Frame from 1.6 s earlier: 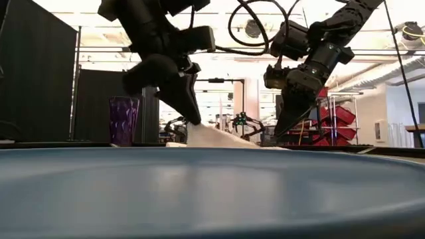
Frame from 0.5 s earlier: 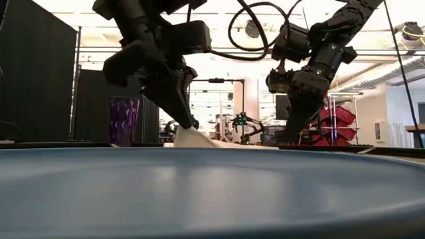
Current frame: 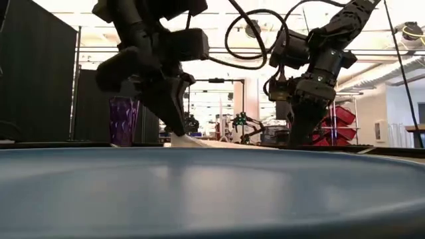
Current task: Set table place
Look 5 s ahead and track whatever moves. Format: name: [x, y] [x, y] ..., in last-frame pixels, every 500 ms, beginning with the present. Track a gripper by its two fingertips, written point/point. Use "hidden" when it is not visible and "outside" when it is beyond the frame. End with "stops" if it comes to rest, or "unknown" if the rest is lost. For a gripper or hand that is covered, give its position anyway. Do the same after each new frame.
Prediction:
left gripper: [180, 136]/[185, 134] [177, 139]/[181, 137] [173, 143]/[178, 140] [173, 145]/[178, 141] [170, 137]/[176, 133] [172, 120]/[178, 116] [174, 112]/[179, 108] [167, 131]/[172, 127] [164, 137]/[170, 134] [161, 144]/[168, 141] [163, 146]/[171, 143]

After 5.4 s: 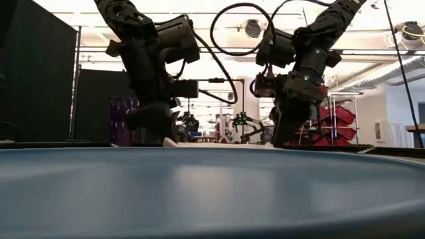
white cloth napkin: [218, 145] [218, 145] [216, 145] [213, 144] [211, 142] [210, 143] stops
left gripper: [167, 146]/[176, 143] [166, 146]/[173, 143] [167, 146]/[174, 143] [172, 141]/[177, 138] [178, 132]/[182, 130] [177, 128]/[180, 125] [175, 123]/[179, 120] [167, 126]/[172, 124] [155, 140]/[160, 137] [158, 145]/[164, 142] [157, 147]/[163, 143]
right gripper: [278, 148]/[272, 145] [274, 147]/[270, 144] [270, 145]/[265, 143] [263, 141]/[259, 138] [259, 136]/[256, 132] [257, 126]/[253, 123] [254, 117]/[251, 114] [253, 122]/[250, 119] [252, 144]/[249, 140] [247, 145]/[243, 142] [248, 147]/[243, 144]

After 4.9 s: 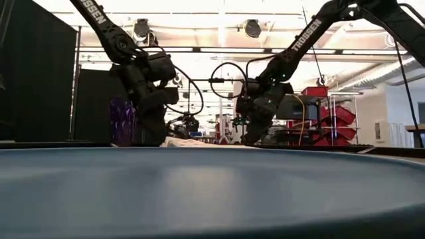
white cloth napkin: [209, 145] [209, 145] [209, 145] [210, 146] [212, 146] [212, 147] [212, 147] [212, 147] [215, 137] [219, 124] [221, 113]
left gripper: [157, 147]/[163, 143] [157, 147]/[163, 143] [158, 147]/[163, 144] [158, 147]/[164, 144] [159, 147]/[164, 145] [160, 147]/[164, 145] [160, 147]/[165, 145] [161, 147]/[165, 145] [169, 125]/[173, 123] [178, 99]/[181, 96] [186, 75]/[190, 72]
right gripper: [248, 147]/[243, 144] [248, 147]/[243, 144] [248, 147]/[244, 145] [249, 148]/[244, 145] [249, 148]/[244, 146] [249, 148]/[244, 146] [248, 148]/[244, 146] [248, 147]/[244, 145] [251, 129]/[248, 127] [256, 106]/[252, 104] [257, 87]/[255, 85]

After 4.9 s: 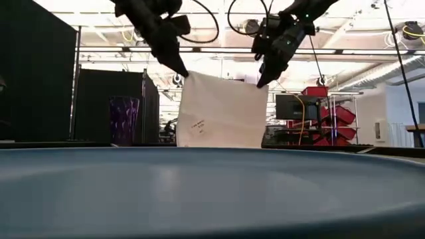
white cloth napkin: [222, 114] [216, 107] [220, 109] [234, 119] [241, 127] [237, 134] [234, 141] [234, 143] [232, 145] stops
left gripper: [185, 78]/[189, 75] [191, 63]/[194, 61] [195, 64]/[198, 61] [199, 84]/[202, 81] [199, 104]/[203, 102] [197, 117]/[200, 115] [193, 135]/[197, 133] [192, 141]/[196, 138] [198, 134]/[202, 130] [199, 129]/[204, 125] [178, 137]/[188, 134]
right gripper: [259, 88]/[256, 86] [251, 83]/[248, 80] [253, 83]/[251, 80] [267, 89]/[264, 86] [273, 102]/[271, 99] [269, 120]/[267, 118] [268, 131]/[265, 129] [267, 133]/[264, 131] [259, 123]/[256, 121] [254, 109]/[251, 106] [274, 101]/[271, 99]

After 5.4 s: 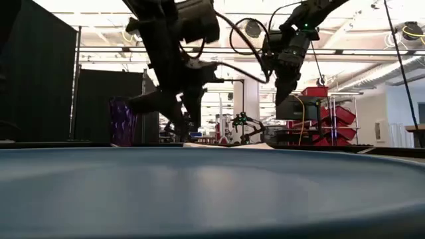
left gripper: [184, 131]/[198, 129] [181, 141]/[197, 140] [191, 147]/[205, 143] [193, 149]/[197, 147] [190, 146]/[195, 143] [180, 105]/[184, 103] [169, 65]/[173, 62] [156, 29]/[159, 26] [140, 80]/[143, 78] [184, 90]/[187, 86] [203, 70]/[206, 67]
right gripper: [278, 106]/[276, 104] [281, 109]/[277, 107] [280, 111]/[277, 108] [280, 111]/[277, 108] [280, 111]/[277, 108] [277, 93]/[274, 86] [275, 75]/[271, 64] [290, 35]/[288, 31] [315, 62]/[313, 60] [284, 82]/[281, 80] [267, 66]/[264, 64]

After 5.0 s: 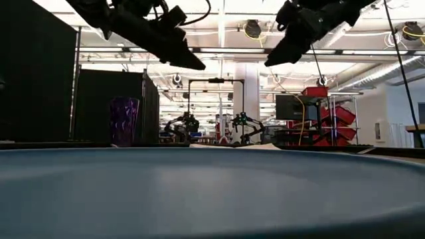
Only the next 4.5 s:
white cloth napkin: [236, 147] [236, 147] [236, 147] [236, 147] [236, 147] [236, 147] [236, 147] [236, 147] [233, 147] [222, 147]
left gripper: [203, 70]/[206, 67] [204, 114]/[207, 109] [202, 124]/[206, 118] [199, 134]/[206, 127] [198, 142]/[206, 134] [201, 139]/[209, 133] [196, 143]/[203, 136] [192, 149]/[198, 145] [190, 151]/[196, 147] [175, 151]/[181, 147]
right gripper: [267, 66]/[264, 64] [273, 73]/[271, 60] stops

